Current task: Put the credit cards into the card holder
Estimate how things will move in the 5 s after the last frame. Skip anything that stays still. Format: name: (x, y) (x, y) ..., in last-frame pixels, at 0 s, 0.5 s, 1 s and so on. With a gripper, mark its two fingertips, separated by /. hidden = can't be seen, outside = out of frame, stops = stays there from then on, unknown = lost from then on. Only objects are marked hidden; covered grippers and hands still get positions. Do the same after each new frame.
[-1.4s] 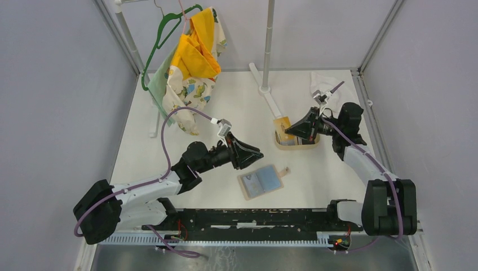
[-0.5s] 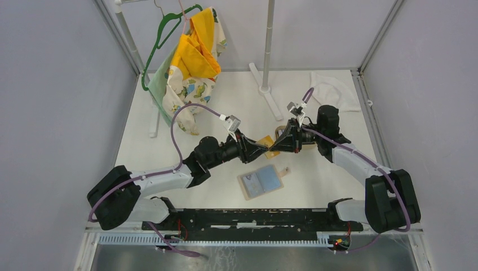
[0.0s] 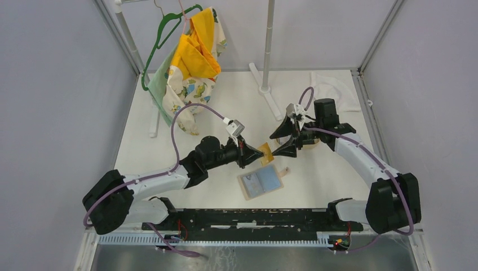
gold credit card: (264, 155) (265, 159) (265, 162) (268, 168) (270, 176) stops
robot's left gripper: (263, 154)/(263, 154) (259, 168)/(259, 168) (266, 170)/(266, 170) (255, 159)/(260, 167) (246, 166)/(249, 167) (242, 179)/(245, 180) (235, 182)/(244, 185) stops
robot's right gripper: (272, 154)/(270, 138) (275, 175)/(269, 156) (268, 169)/(265, 161) (267, 161)/(267, 161) (271, 173)/(271, 173) stops

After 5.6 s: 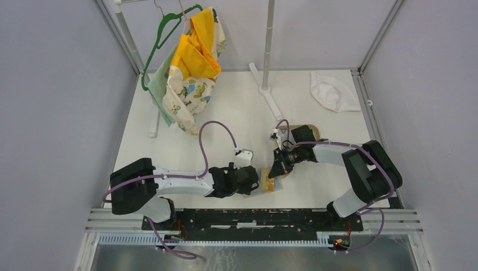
robot's left gripper: (239, 182)/(250, 185) (241, 181)/(251, 183) (242, 179)/(252, 182) (242, 179)/(252, 182) (242, 179)/(252, 182) (242, 179)/(252, 182) (241, 179)/(252, 183) (265, 187)/(269, 189) (276, 185)/(276, 185) (274, 184)/(274, 184) (269, 180)/(273, 182)

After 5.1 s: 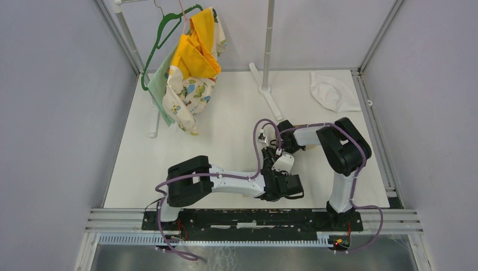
robot's left gripper: (268, 180)/(273, 182) (267, 180)/(273, 182) (262, 180)/(268, 182) (259, 179)/(267, 181) (246, 175)/(256, 181) (235, 166)/(250, 173) (229, 166)/(243, 169) (222, 173)/(237, 176) (224, 179)/(239, 182) (234, 179)/(248, 180) (242, 178)/(251, 178)
robot's right gripper: (261, 179)/(263, 179) (261, 177)/(264, 177) (262, 175)/(264, 174) (266, 166)/(268, 164) (271, 149)/(273, 141) (274, 168)/(272, 145) (279, 179)/(275, 155) (278, 185)/(272, 167) (275, 184)/(273, 177) stops

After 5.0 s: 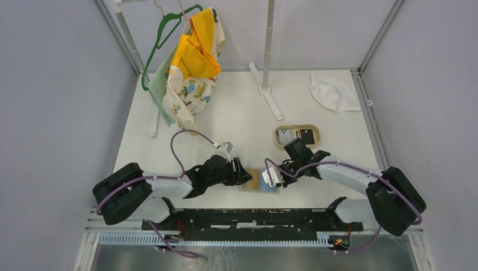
gold credit card: (252, 180) (255, 182) (268, 185) (281, 183) (287, 182) (287, 182) (279, 181) (275, 180) (272, 180) (263, 183) (258, 184)
beige card holder with blue sleeves: (260, 180) (262, 183) (276, 184) (290, 183) (297, 182) (296, 182) (288, 182) (285, 181) (280, 181) (271, 181) (267, 181)
robot's left gripper: (242, 178)/(251, 178) (245, 181)/(253, 181) (259, 181)/(266, 182) (274, 181)/(281, 182) (280, 178)/(287, 179) (283, 177)/(289, 178) (284, 179)/(289, 180) (255, 169)/(264, 172) (249, 176)/(255, 178) (242, 180)/(252, 182) (236, 186)/(248, 183)
robot's right gripper: (276, 182)/(274, 178) (276, 183)/(274, 178) (277, 179)/(275, 172) (285, 163)/(285, 158) (303, 169)/(302, 164) (308, 176)/(307, 172) (299, 176)/(298, 172) (292, 175)/(290, 170) (305, 186)/(304, 183) (296, 177)/(295, 175) (285, 177)/(284, 176)

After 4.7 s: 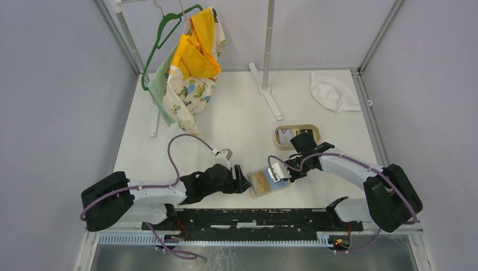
robot's left gripper: (238, 183)/(250, 184) (239, 186)/(250, 182) (247, 186)/(254, 182) (263, 177)/(269, 175) (272, 179)/(276, 178) stops
robot's right gripper: (287, 176)/(286, 175) (284, 177)/(283, 176) (283, 177)/(283, 176) (282, 180)/(282, 178) (288, 181)/(287, 177) (293, 185)/(289, 165) (293, 185)/(290, 165) (291, 178)/(292, 158) (290, 176)/(291, 169) (291, 174)/(291, 174) (283, 159)/(283, 159)

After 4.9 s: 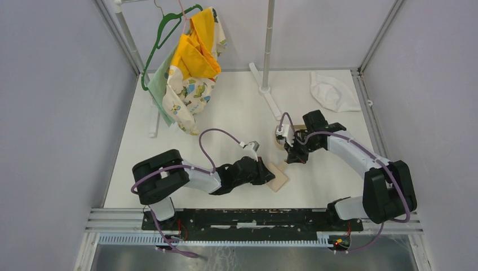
robot's left gripper: (274, 176)/(274, 176) (271, 175)/(271, 175) (271, 174)/(271, 174) (271, 174)/(271, 174) (271, 174)/(271, 174) (271, 174)/(271, 174) (271, 174)/(271, 174) (271, 174)/(271, 174) (271, 174)/(271, 174) (266, 169)/(266, 169) (266, 169)/(266, 169)
robot's right gripper: (287, 161)/(287, 161) (282, 165)/(282, 165) (281, 165)/(281, 163) (283, 166)/(283, 159) (282, 165)/(282, 160) (281, 159)/(282, 154) (282, 157)/(282, 157) (281, 158)/(282, 157) (281, 156)/(281, 156) (281, 157)/(281, 157) (277, 162)/(277, 162)

